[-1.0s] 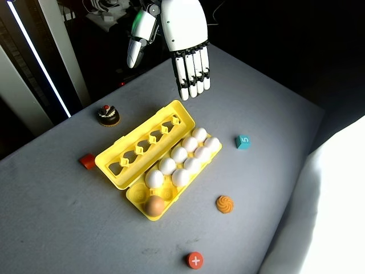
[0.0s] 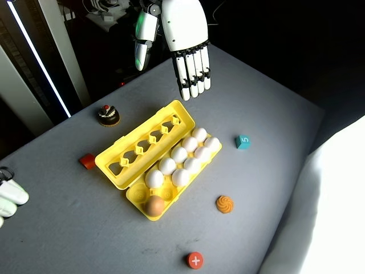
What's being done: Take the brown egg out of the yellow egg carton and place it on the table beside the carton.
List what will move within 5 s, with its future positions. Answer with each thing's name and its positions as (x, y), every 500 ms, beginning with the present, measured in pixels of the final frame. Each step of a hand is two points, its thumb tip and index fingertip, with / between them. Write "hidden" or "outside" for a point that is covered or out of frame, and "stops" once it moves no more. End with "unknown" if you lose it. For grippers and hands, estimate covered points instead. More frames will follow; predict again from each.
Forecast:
left robot hand: (2, 178)/(25, 199) (35, 180)/(64, 205) (67, 183)/(103, 212) (99, 185)/(143, 219) (121, 201)/(153, 228) (135, 197)/(164, 219) (141, 197)/(169, 214) (142, 197)/(171, 211) (144, 197)/(172, 208) (149, 195)/(179, 204) (132, 206)/(161, 223)

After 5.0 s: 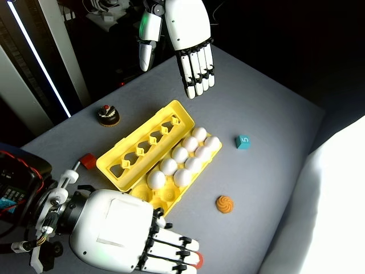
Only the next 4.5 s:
left robot hand: (132, 206)/(161, 223) (130, 210)/(161, 227) (123, 215)/(155, 233) (114, 225)/(146, 247) (115, 225)/(147, 246) (115, 225)/(148, 245) (121, 222)/(147, 246) (128, 214)/(152, 240) (91, 197)/(116, 226) (58, 169)/(75, 200)

